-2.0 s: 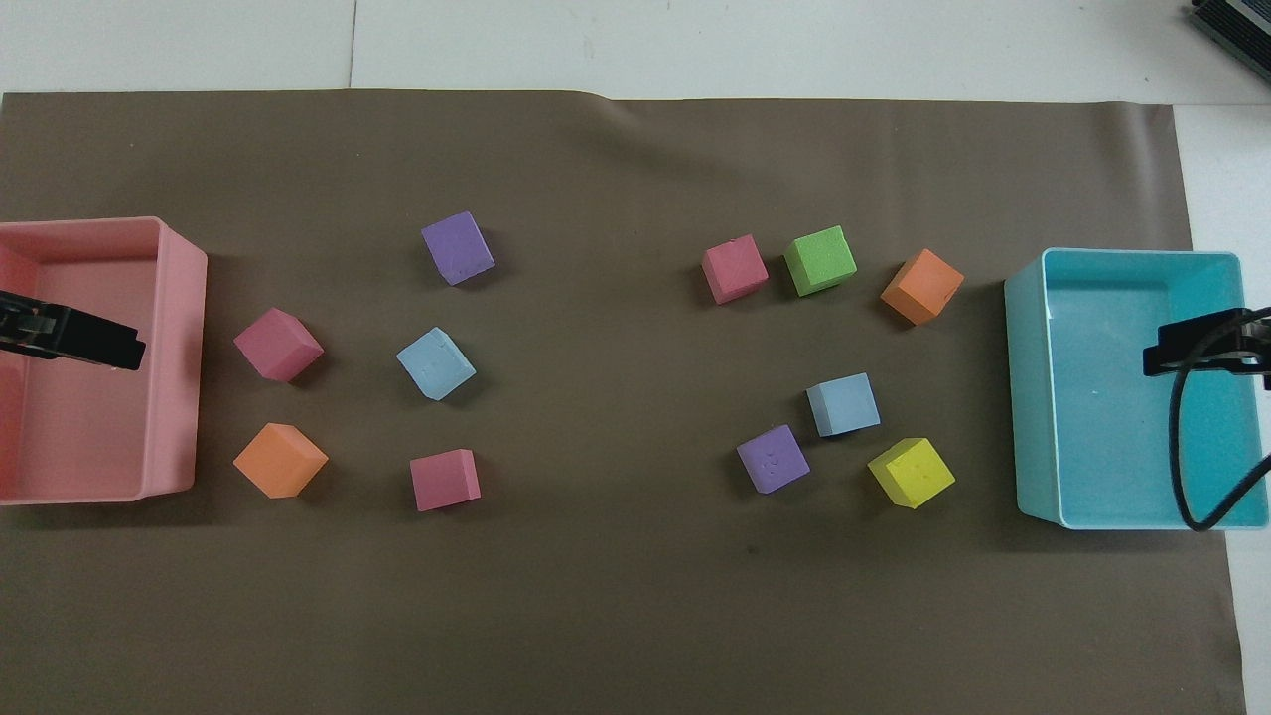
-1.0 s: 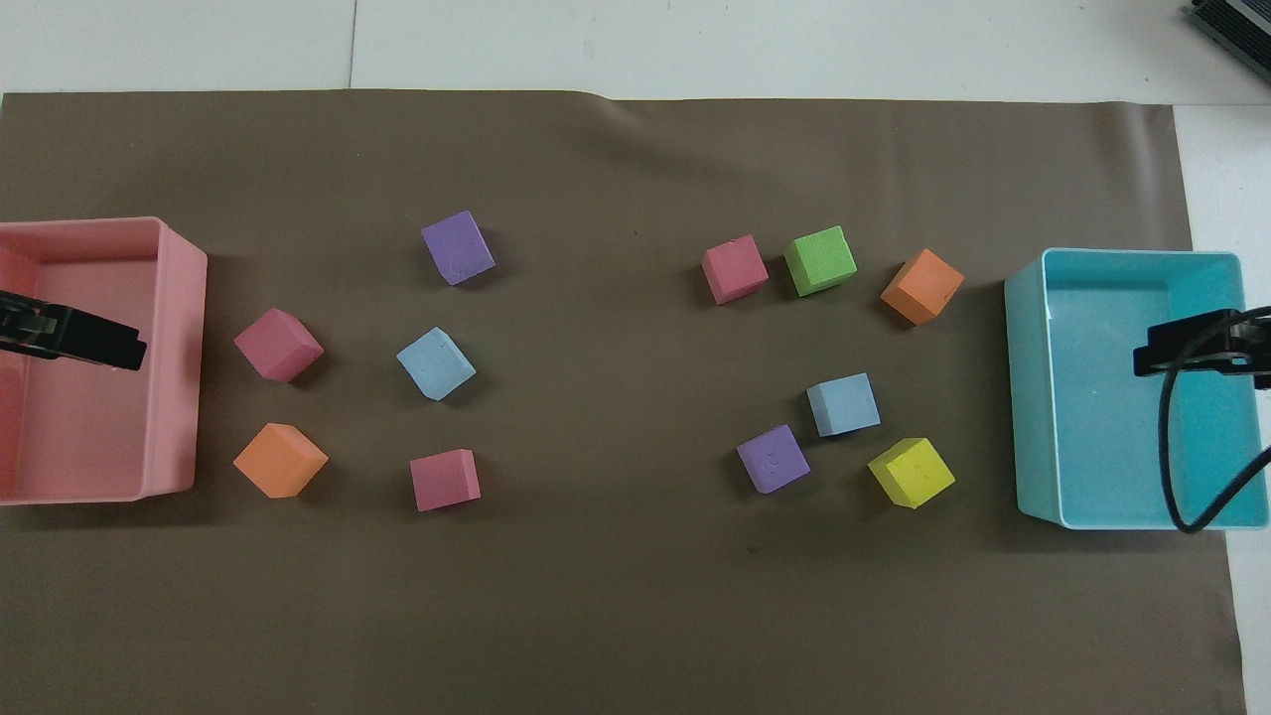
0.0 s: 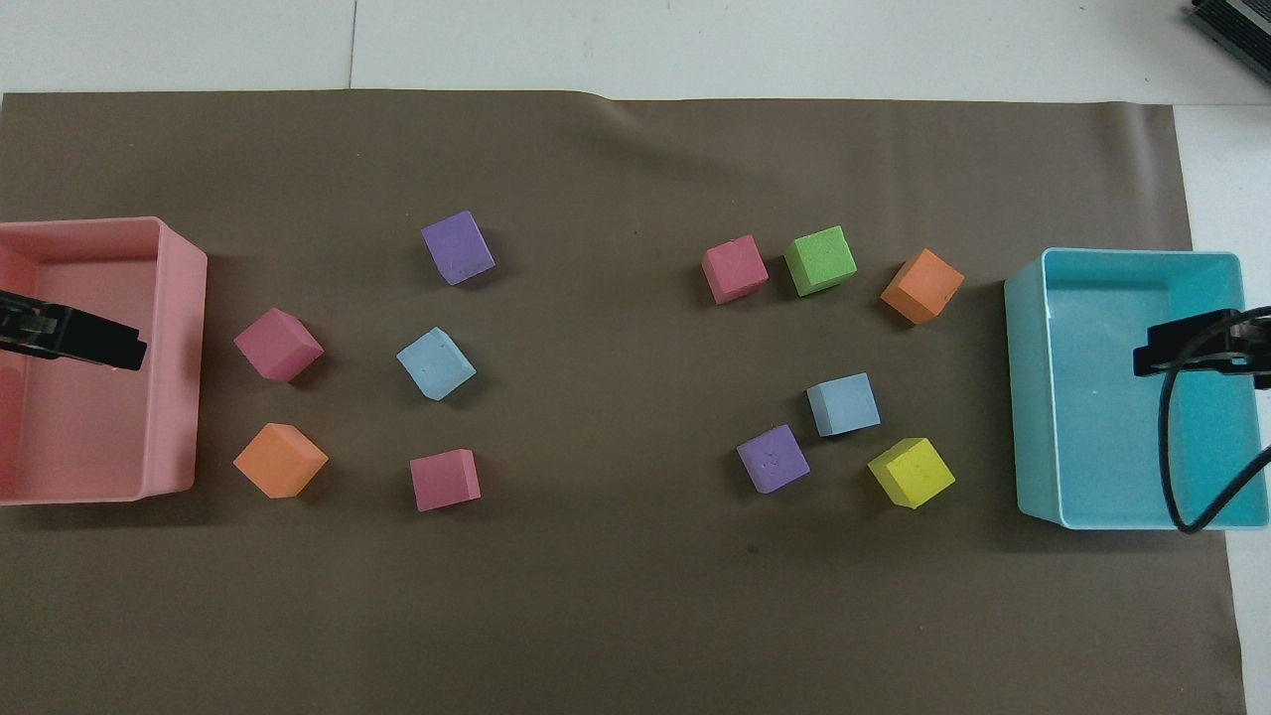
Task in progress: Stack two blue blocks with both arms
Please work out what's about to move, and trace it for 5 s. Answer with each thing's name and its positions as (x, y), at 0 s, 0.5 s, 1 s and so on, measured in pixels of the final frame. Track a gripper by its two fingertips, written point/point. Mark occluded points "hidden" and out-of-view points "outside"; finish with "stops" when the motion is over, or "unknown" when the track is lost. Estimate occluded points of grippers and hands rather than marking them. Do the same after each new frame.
light blue block: (842, 403) (842, 403) (842, 403) (842, 403) (842, 403) (842, 403) (842, 403) (840, 403) (850, 393) (835, 374) (762, 360)
robot's right gripper: (1258, 373)/(1145, 361) (1258, 373)/(1145, 361) (1238, 360)/(1127, 350) (1039, 331)/(947, 334) (908, 341)/(832, 351) (877, 359)/(811, 378) (868, 369)/(805, 389) (854, 375)/(816, 385) (872, 353)/(833, 359) (857, 331)/(815, 336) (747, 323)/(706, 329)

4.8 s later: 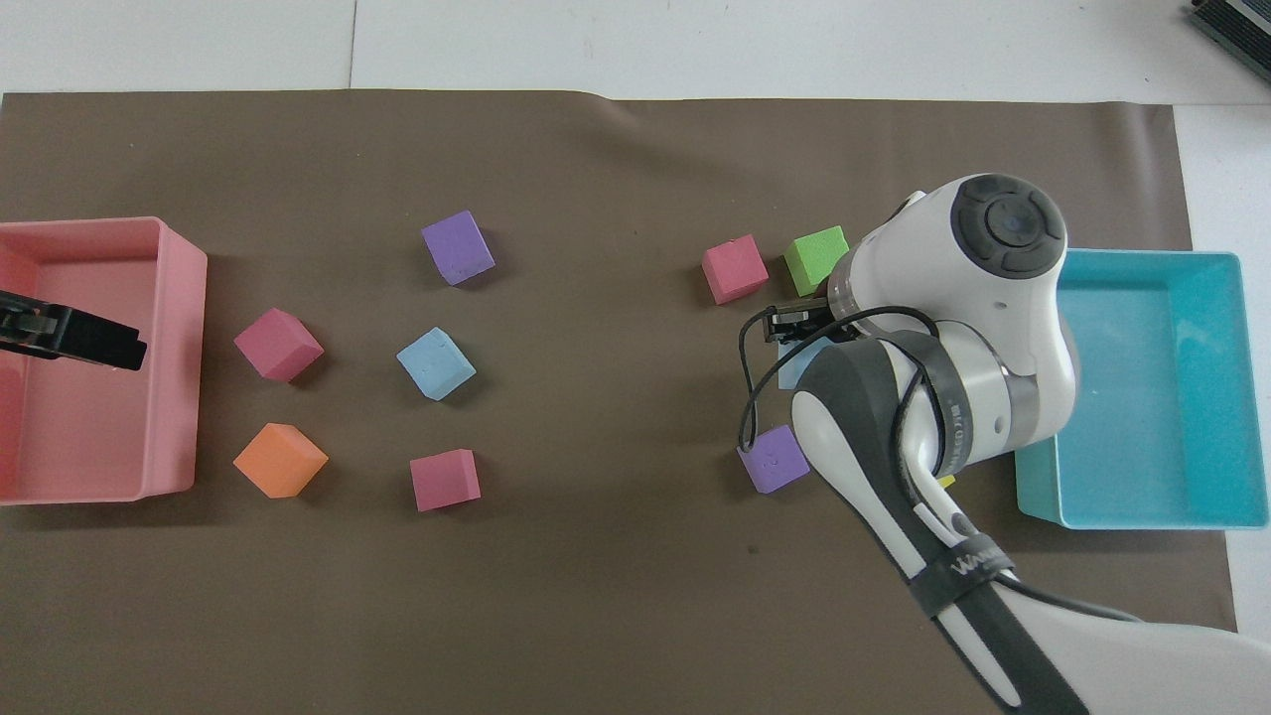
light blue block: (806, 362) (709, 359) (660, 360) (632, 375) (616, 386) stops
robot's right gripper: (806, 327)/(764, 331) (694, 323)/(654, 328) (669, 327)/(629, 332) (631, 349)/(593, 355) (637, 358)/(599, 359) (638, 361)/(600, 363) (636, 360)/(598, 364) (642, 359)/(586, 366) (655, 341)/(580, 350) (712, 309)/(637, 301) (711, 323)/(698, 321)

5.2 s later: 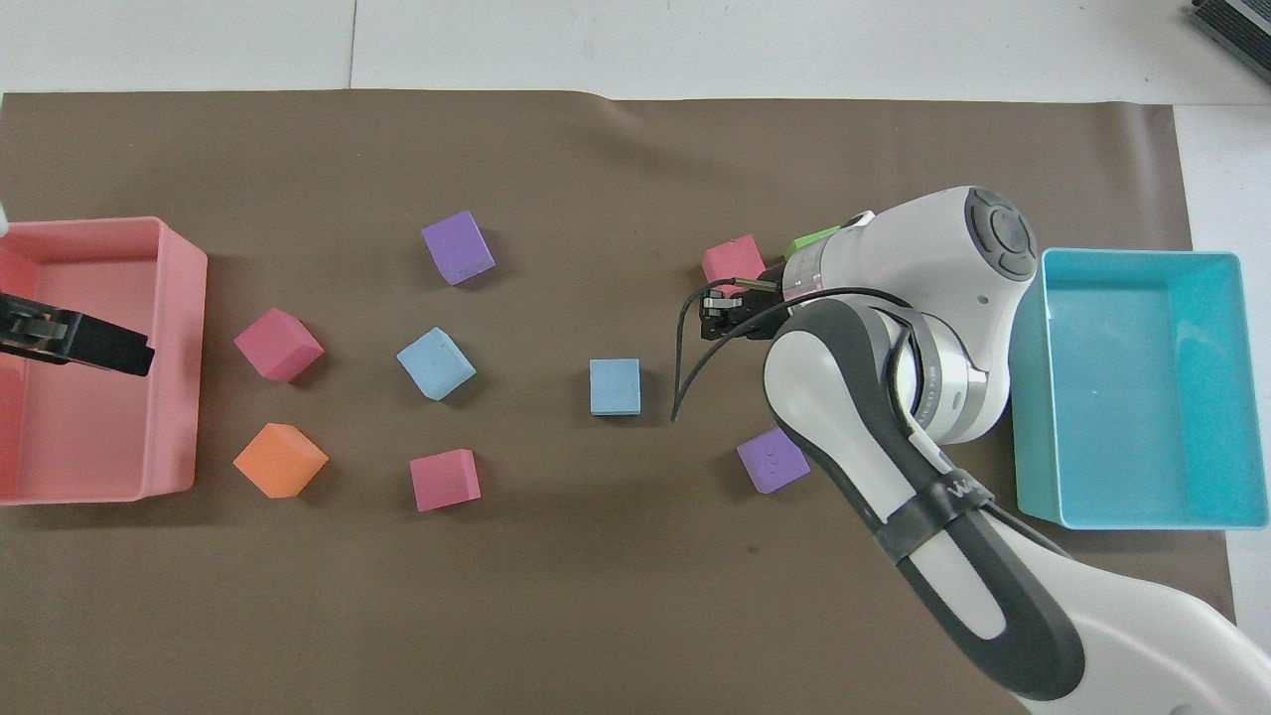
robot's left gripper: (139, 359)/(23, 338) (209, 364)/(102, 337) (335, 370)/(241, 339) (405, 380)/(328, 353) (457, 380)/(389, 354) (469, 378)/(404, 352) (471, 375)/(407, 349) (477, 371)/(414, 345) (477, 365)/(414, 335) (473, 375)/(414, 337) (464, 369)/(425, 344)
robot's right gripper: (706, 335)/(705, 335) (682, 374)/(682, 374) (685, 387)/(684, 386) (692, 389)/(691, 389) (687, 384)/(686, 384) (686, 384)/(685, 384) stops

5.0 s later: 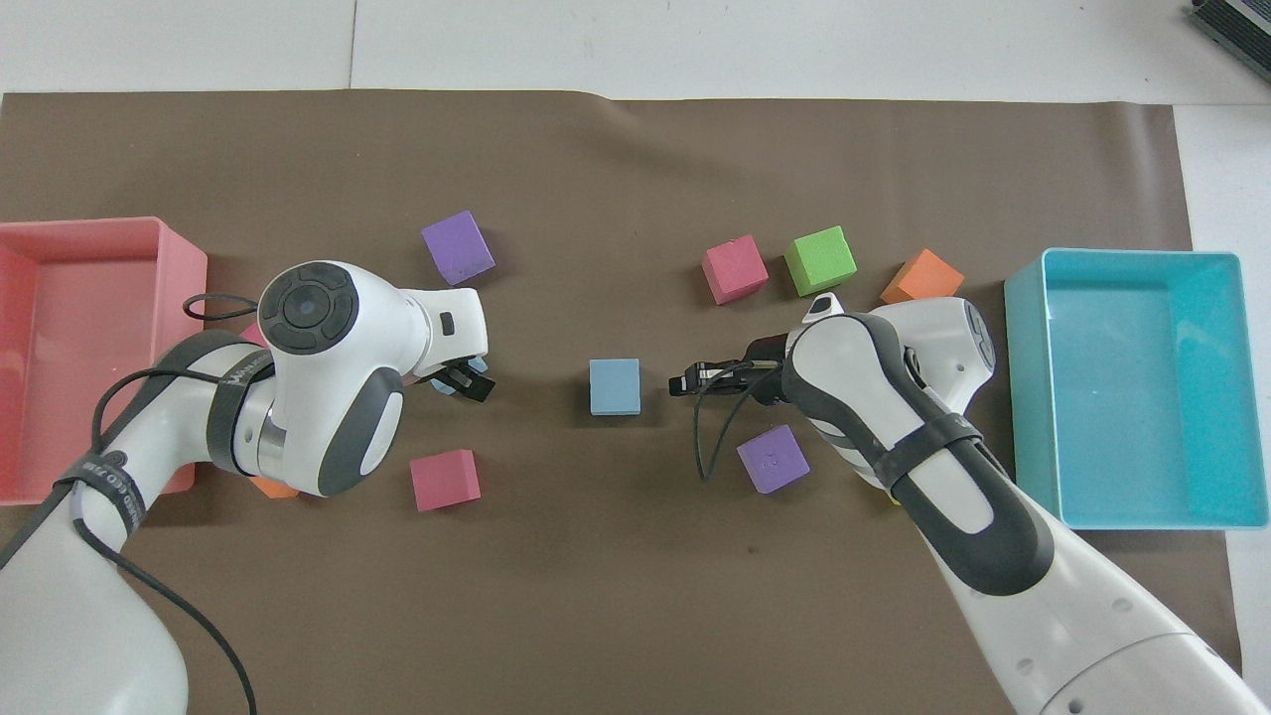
light blue block: (453, 362) (457, 353) (465, 342) (594, 367) (604, 371) (611, 378) stops
robot's left gripper: (464, 369)/(425, 344) (464, 354)/(426, 333) (526, 346)/(481, 339) (604, 364)/(557, 366) (618, 364)/(573, 369) (627, 373)/(582, 378) (629, 375)/(584, 380) (630, 375)/(585, 380) (633, 374)/(582, 380) (640, 373)/(577, 380) (644, 370)/(574, 378)

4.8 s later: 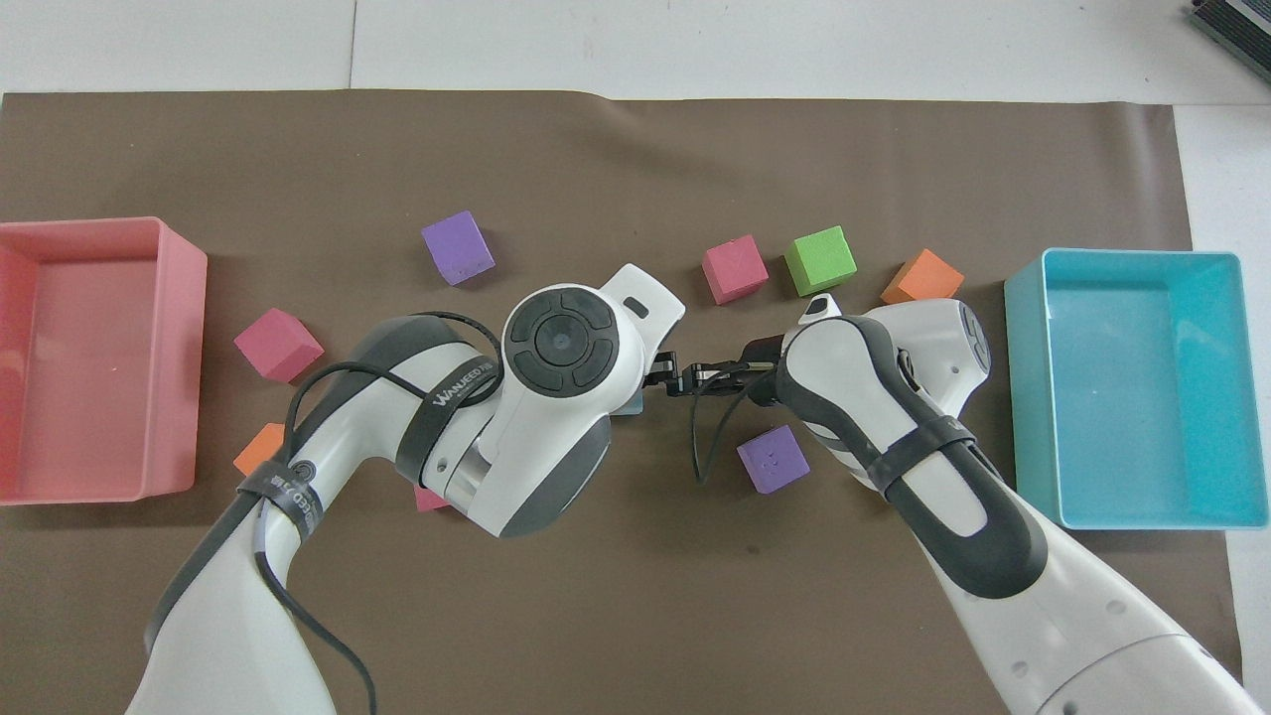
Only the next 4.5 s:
robot's left gripper: (643, 371)/(575, 378) (647, 358)/(570, 368) (608, 341)/(525, 350) (448, 353)/(354, 346) (289, 349)/(183, 332) (192, 354)/(79, 342) (187, 386)/(79, 360) (183, 370)/(78, 345) stops
robot's right gripper: (673, 386)/(673, 386) (673, 385)/(673, 385) (679, 367)/(679, 367) (761, 334)/(725, 341) (899, 317)/(832, 337) (1021, 332)/(941, 336) (1151, 360)/(1062, 346) (1231, 360)/(1128, 353) outside/(1205, 351) outside/(1164, 366)

